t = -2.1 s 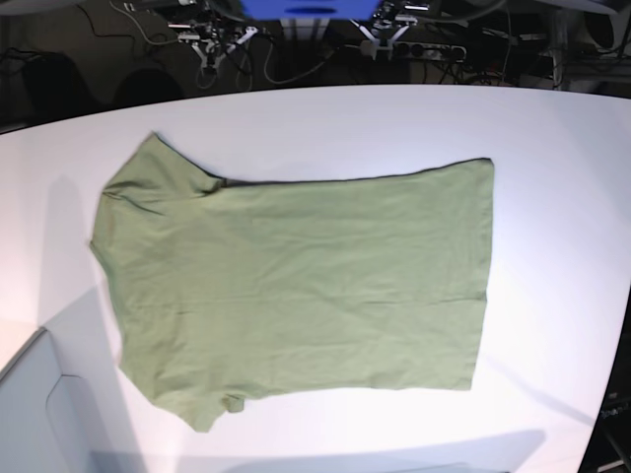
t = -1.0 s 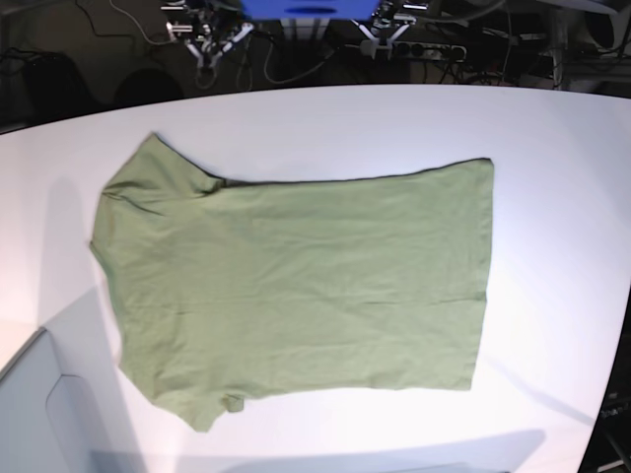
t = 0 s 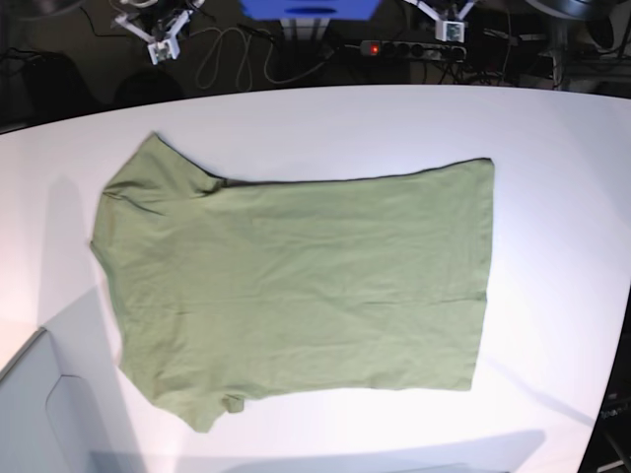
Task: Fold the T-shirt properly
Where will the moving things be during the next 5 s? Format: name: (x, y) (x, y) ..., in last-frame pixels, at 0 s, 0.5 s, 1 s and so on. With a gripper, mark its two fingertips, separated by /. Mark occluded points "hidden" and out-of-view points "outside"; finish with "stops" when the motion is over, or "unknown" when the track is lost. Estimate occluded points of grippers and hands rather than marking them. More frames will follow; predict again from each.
green T-shirt: (286, 283) (286, 283) (286, 283) (286, 283) (286, 283) (286, 282) (287, 279) (288, 275) (289, 273) (286, 271) (283, 263)
robot's left gripper: (431, 27)/(431, 27) (483, 81)/(470, 80) (535, 144)/(517, 149) (525, 156)/(506, 167) (508, 158)/(499, 163) (504, 159)/(503, 159) (505, 152)/(504, 152) (505, 154)/(505, 155) (506, 159)/(505, 160) (505, 158)/(505, 158) (512, 158)/(512, 158)
robot's right gripper: (176, 40)/(175, 40) (165, 78)/(165, 78) (192, 101)/(156, 117) (192, 110)/(156, 126) (189, 121)/(153, 136) (190, 140)/(153, 155) (189, 172)/(148, 188) (151, 163)/(110, 174) (163, 149)/(123, 164) (161, 158)/(150, 162) (118, 152)/(116, 153)

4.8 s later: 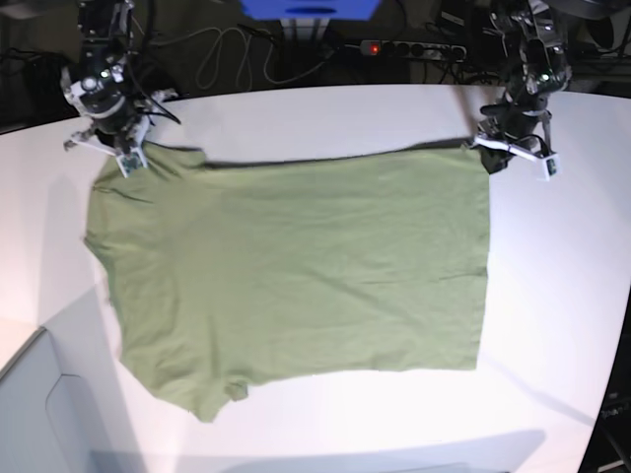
green T-shirt: (282, 268) (285, 256) (289, 243) (291, 235) (290, 235) (289, 235) (289, 235) (290, 236) (291, 240) (293, 249) (295, 257)
robot's left gripper: (507, 160)/(507, 160) (522, 157)/(522, 157) (534, 132)/(533, 132) (532, 132)/(532, 132) (528, 170)/(528, 170) (527, 164)/(526, 164) (526, 164)/(526, 164) (527, 162)/(527, 162) (528, 163)/(527, 163) (532, 197)/(531, 197) (531, 217)/(531, 218)
robot's right gripper: (130, 151)/(129, 151) (120, 150)/(118, 150) (117, 161)/(115, 162) (121, 171)/(120, 172) (138, 178)/(136, 179) (155, 146)/(118, 169) (136, 132)/(101, 155) (120, 142)/(120, 142) (115, 184)/(114, 185) (137, 220)/(136, 220) (136, 236)/(135, 236)

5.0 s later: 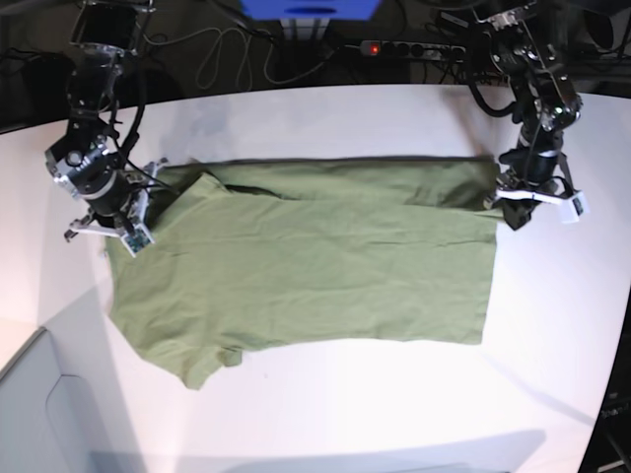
green T-shirt: (295, 257) (297, 260) (297, 263) (297, 264) (297, 264) (295, 263) (294, 263) (293, 246) (295, 203) (297, 182) (298, 179)
robot's left gripper: (531, 217)/(531, 218) (530, 220)/(530, 221) (530, 225)/(530, 225) (526, 235)/(525, 236) (548, 228)/(519, 251) (527, 174)/(503, 193) (490, 188)/(489, 189) (491, 177)/(489, 178) (517, 132)/(515, 133) (522, 102)/(520, 103) (526, 91)/(509, 100)
robot's right gripper: (136, 236)/(135, 236) (131, 252)/(130, 253) (137, 270)/(136, 271) (137, 268)/(136, 268) (133, 258)/(97, 277) (110, 216)/(76, 231) (111, 215)/(78, 230) (91, 205)/(89, 206) (84, 151)/(83, 152) (87, 137)/(86, 137) (95, 131)/(69, 147)

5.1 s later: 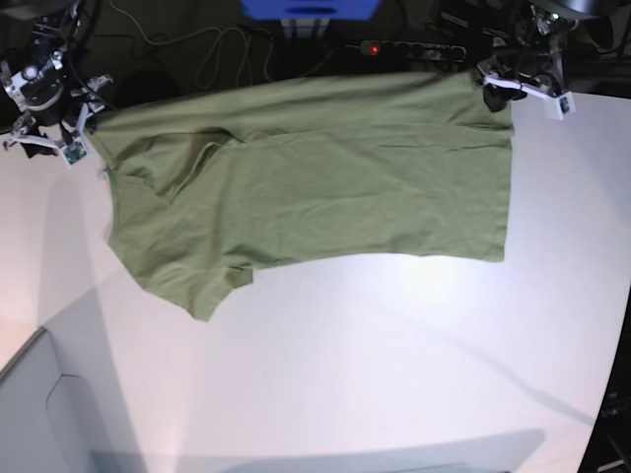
green T-shirt: (298, 178) (298, 177) (298, 177) (298, 178) (298, 179) (299, 179) (299, 179) (299, 179) (299, 179) (299, 171) (296, 161)
robot's left gripper: (528, 94)/(510, 104) (553, 121)/(535, 132) (567, 234)/(544, 248) (522, 246)/(497, 254) (524, 251)/(501, 258) (512, 255)/(511, 255) (511, 255)/(510, 255) (511, 255)/(510, 255) (516, 260)/(514, 260) (519, 248)/(517, 248) (517, 219)/(516, 220)
robot's right gripper: (84, 138)/(54, 154) (83, 181)/(51, 198) (115, 208)/(83, 227) (109, 206)/(78, 224) (105, 207)/(74, 225) (124, 283)/(94, 296) (187, 307)/(160, 317) (183, 304)/(182, 304) (137, 311)/(136, 312) (121, 266)/(120, 266) (121, 221)/(121, 221)

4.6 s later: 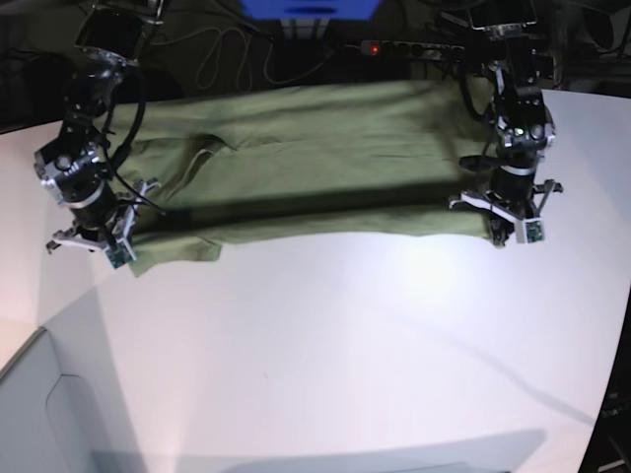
green T-shirt: (298, 167) (295, 160) (293, 154) (293, 152) (293, 151) (294, 151) (294, 151) (293, 151) (294, 150) stops
robot's left gripper: (516, 240)/(515, 241) (522, 217)/(521, 218) (516, 203)/(515, 204) (514, 196)/(513, 197) (514, 186)/(512, 187) (527, 188)/(506, 191) (542, 195)/(513, 201) (532, 186)/(505, 192) (516, 192)/(515, 192) (525, 169)/(523, 169) (531, 155)/(530, 155)
robot's right gripper: (120, 259)/(119, 260) (120, 218)/(119, 219) (124, 193)/(123, 194) (126, 185)/(126, 186) (126, 186)/(126, 187) (130, 185)/(130, 186) (130, 185)/(130, 186) (129, 190)/(129, 191) stops

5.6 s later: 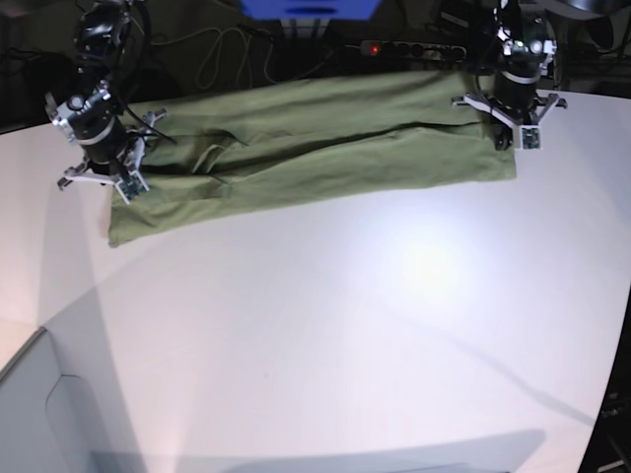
robot's left gripper: (517, 148)/(515, 148) (522, 145)/(506, 145) (559, 155)/(542, 156) (565, 146)/(532, 150) (563, 145)/(530, 149) (564, 146)/(532, 149) (564, 144)/(532, 148) (563, 143)/(531, 147) (564, 145)/(532, 149) (555, 130)/(524, 137) (539, 114)/(511, 124)
robot's right gripper: (129, 190)/(128, 190) (134, 168)/(107, 186) (148, 197)/(117, 219) (149, 194)/(140, 200) (139, 181)/(138, 181) (139, 154)/(108, 181) (161, 217)/(160, 218) (179, 198)/(178, 198) (180, 160)/(179, 161) (169, 197)/(168, 198) (170, 208)/(169, 209)

